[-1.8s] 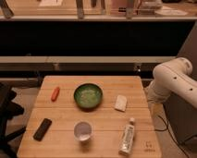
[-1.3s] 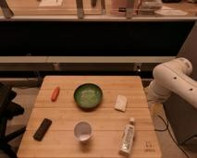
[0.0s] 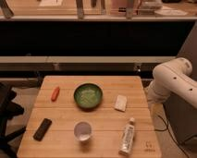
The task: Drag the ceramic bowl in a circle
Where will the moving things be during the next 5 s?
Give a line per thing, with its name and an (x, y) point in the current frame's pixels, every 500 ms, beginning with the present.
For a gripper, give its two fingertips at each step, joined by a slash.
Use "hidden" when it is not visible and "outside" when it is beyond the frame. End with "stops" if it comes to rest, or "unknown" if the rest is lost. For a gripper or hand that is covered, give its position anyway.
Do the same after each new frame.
robot's right gripper: (153, 115)/(147, 93) (144, 111)/(138, 90) (139, 108)/(131, 87) (135, 106)/(126, 86) (130, 105)/(121, 85) (128, 104)/(117, 85) (125, 104)/(115, 85) (123, 104)/(112, 86) (122, 103)/(110, 86) (120, 103)/(108, 87) (120, 104)/(107, 88)

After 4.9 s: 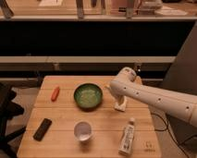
green ceramic bowl: (88, 96) (88, 96) (88, 96) (88, 96) (88, 96) (88, 96) (89, 96) (94, 95) (101, 96) (104, 97) (107, 97)
robot's right gripper: (120, 104)/(107, 88) (119, 105)/(106, 90) (118, 106)/(105, 91) (117, 107)/(104, 93) (115, 108)/(103, 94) (114, 109)/(102, 95) (114, 109)/(102, 96) (112, 107)/(105, 100) (111, 104)/(110, 103) (115, 105)/(114, 105) (117, 106)/(116, 105)

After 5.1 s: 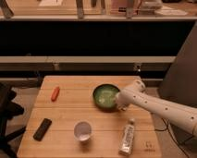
green ceramic bowl: (107, 97) (110, 96) (113, 96) (115, 96) (117, 95) (119, 94) (119, 93) (118, 93) (117, 93) (116, 93) (115, 93)
white sponge: (123, 103) (126, 103) (129, 103) (131, 103) (133, 103) stops
robot's right gripper: (117, 106)/(116, 105) (120, 105)/(119, 104) (123, 105)/(122, 104) (124, 105)/(123, 104) (128, 105)/(127, 104) (127, 104)/(126, 103) (128, 103)/(127, 102) (127, 103)/(126, 102) (126, 103)/(126, 102) (126, 103)/(125, 102) (124, 103)/(123, 102)

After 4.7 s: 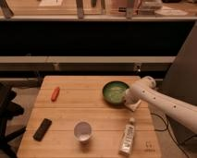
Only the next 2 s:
green ceramic bowl: (116, 93) (114, 93) (112, 93) (112, 93) (110, 92)
robot's right gripper: (125, 103)/(124, 102) (124, 102)/(123, 101) (122, 102)/(121, 101) (122, 102)/(121, 101) (121, 101)/(120, 100)

